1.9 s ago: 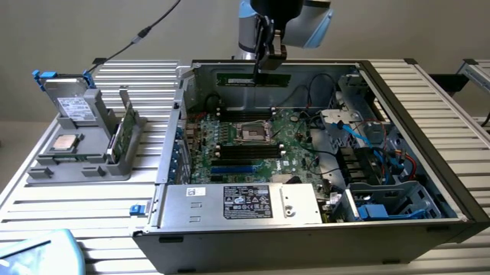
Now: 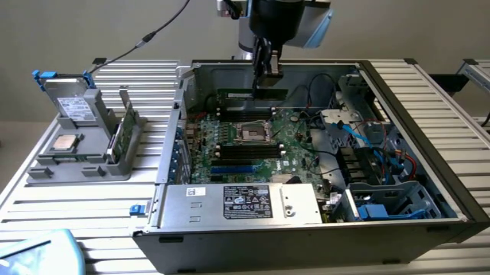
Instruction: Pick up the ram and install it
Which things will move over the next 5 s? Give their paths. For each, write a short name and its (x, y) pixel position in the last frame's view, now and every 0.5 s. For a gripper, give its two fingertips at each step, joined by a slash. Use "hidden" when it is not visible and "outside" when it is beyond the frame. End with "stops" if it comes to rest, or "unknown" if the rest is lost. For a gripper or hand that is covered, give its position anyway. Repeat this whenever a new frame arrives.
green RAM stick: (253, 94) (252, 97) (252, 101) (252, 104) (252, 107) (252, 111) (252, 114) (252, 117) (252, 120) (252, 123) (252, 126)
gripper: (257, 93)/(258, 94) (257, 97)/(257, 98) (257, 100)/(257, 101) (257, 103)/(258, 104) (257, 106)/(257, 107) (257, 109)/(257, 111) (257, 113)/(257, 114) (257, 117)/(257, 118) (257, 121)/(257, 122) (257, 123)/(257, 125) (257, 126)/(257, 127)

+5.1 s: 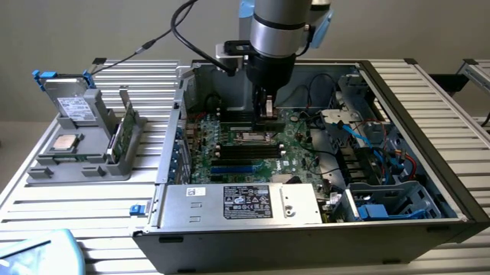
green RAM stick: (252, 127) (252, 129) (252, 132) (252, 135) (252, 138) (251, 141) (251, 143) stops
gripper: (257, 126)/(257, 128) (258, 129)/(258, 130) (258, 131)/(258, 132) (258, 133)/(258, 134) (257, 136)/(257, 138) (257, 139)/(257, 141) (257, 142)/(257, 144) stops

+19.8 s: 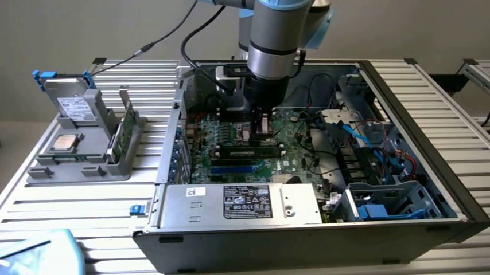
gripper: (254, 142)/(254, 145) (254, 143)/(254, 144) (254, 143)/(254, 144) (254, 143)/(254, 144) (255, 143)/(255, 144) (259, 143)/(259, 144) (265, 143)/(265, 144) stops

